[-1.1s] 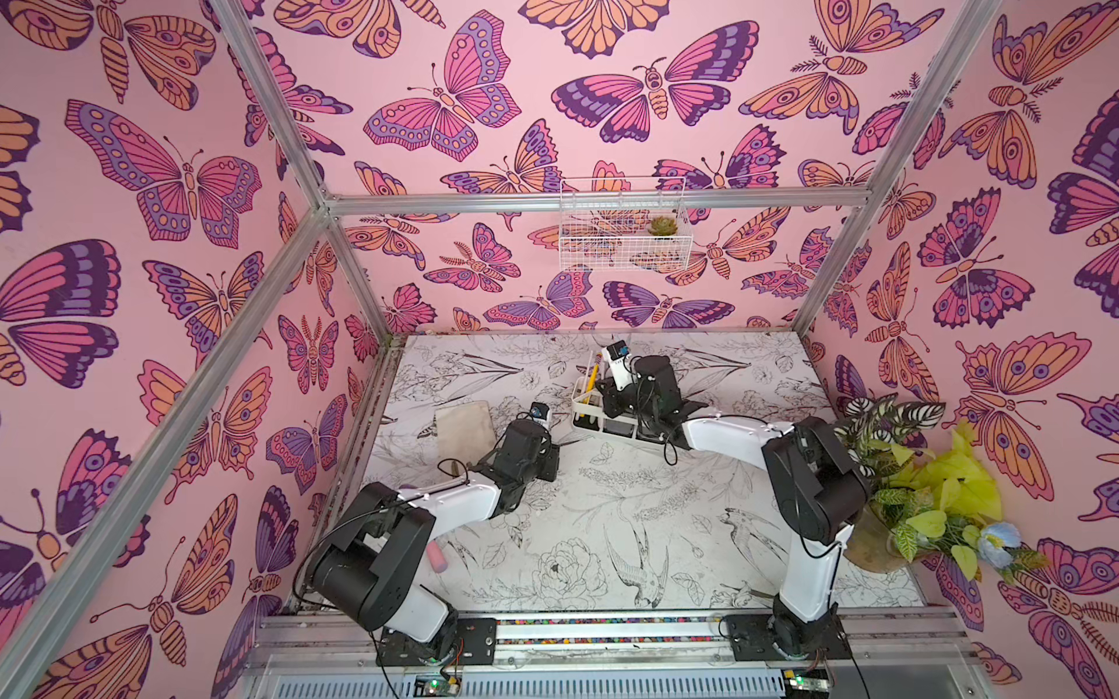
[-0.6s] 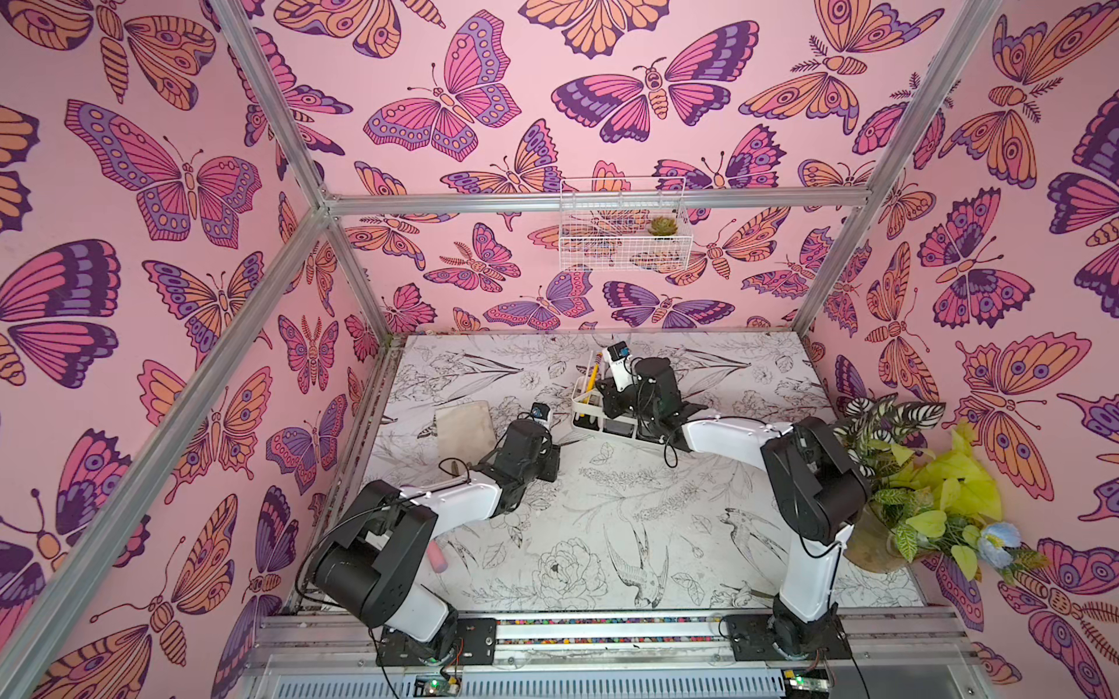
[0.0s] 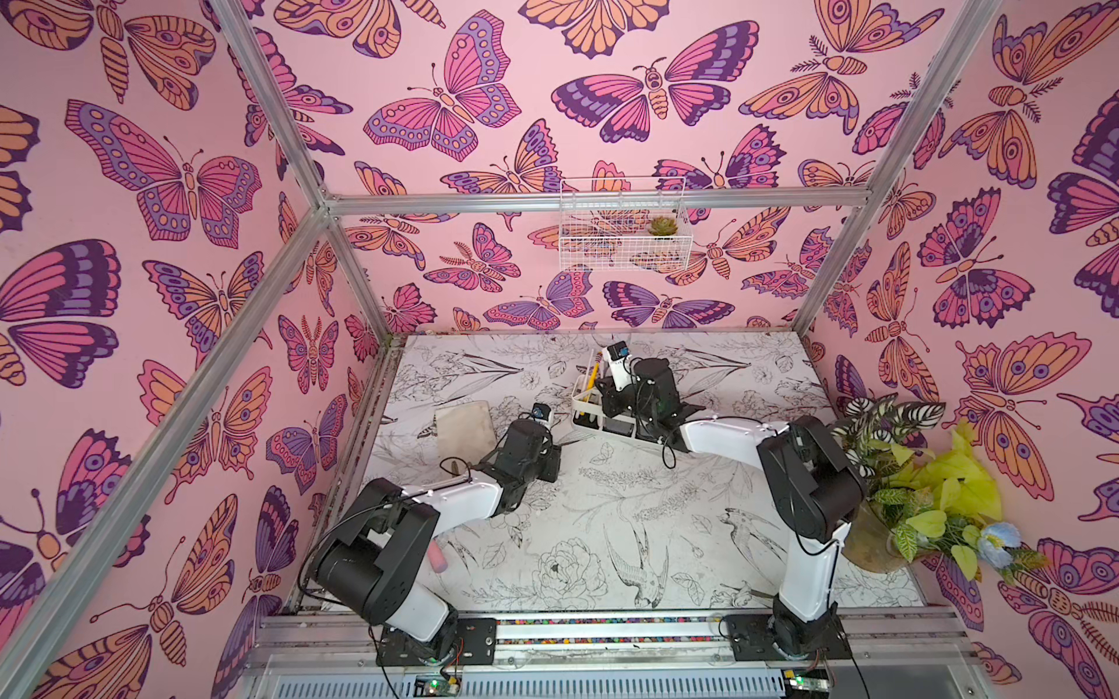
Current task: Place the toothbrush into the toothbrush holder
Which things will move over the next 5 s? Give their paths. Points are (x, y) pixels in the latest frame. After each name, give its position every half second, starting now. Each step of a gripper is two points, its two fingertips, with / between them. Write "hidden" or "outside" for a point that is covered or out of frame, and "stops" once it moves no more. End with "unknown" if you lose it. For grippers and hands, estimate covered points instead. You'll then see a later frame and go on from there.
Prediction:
right gripper: (596, 391)/(601, 384) (596, 391)/(601, 384) (596, 391)/(601, 384) (596, 391)/(604, 383) (596, 390)/(608, 382) (598, 382)/(616, 373) (603, 375)/(625, 365) (626, 374)/(654, 363) (671, 390)/(708, 381) (718, 411)/(759, 408) (741, 419)/(782, 421)

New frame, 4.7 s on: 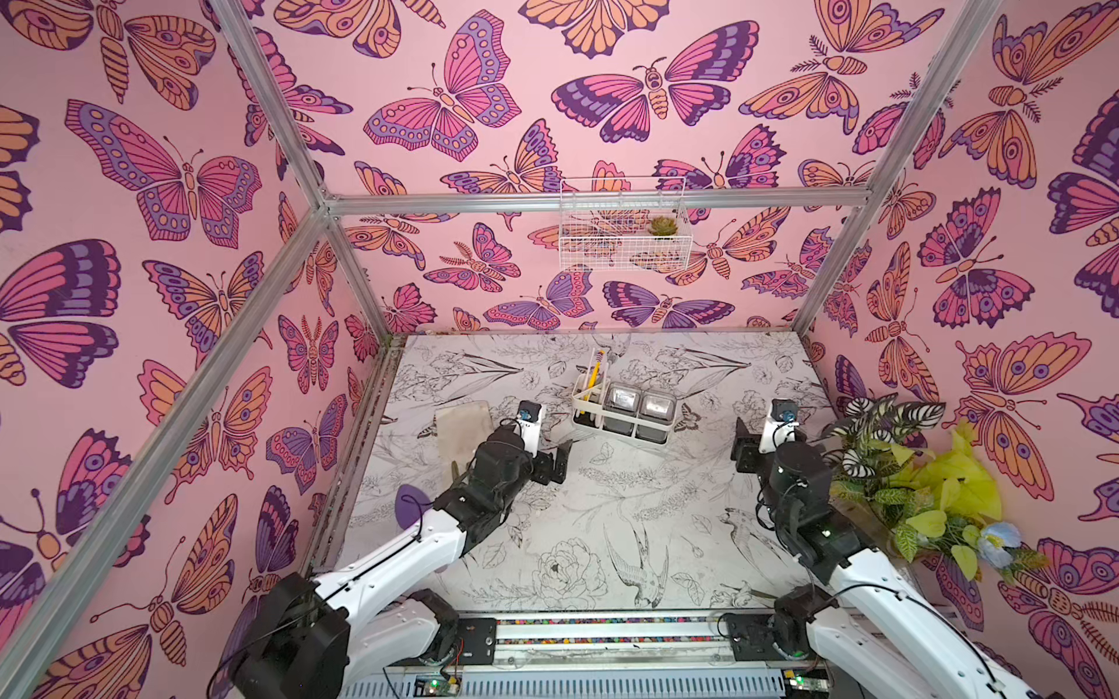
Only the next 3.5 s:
left gripper: (525, 432)/(570, 440) (509, 426)/(557, 437) (473, 422)/(524, 430) (437, 438)/(488, 438) (427, 433)/(477, 430) stops

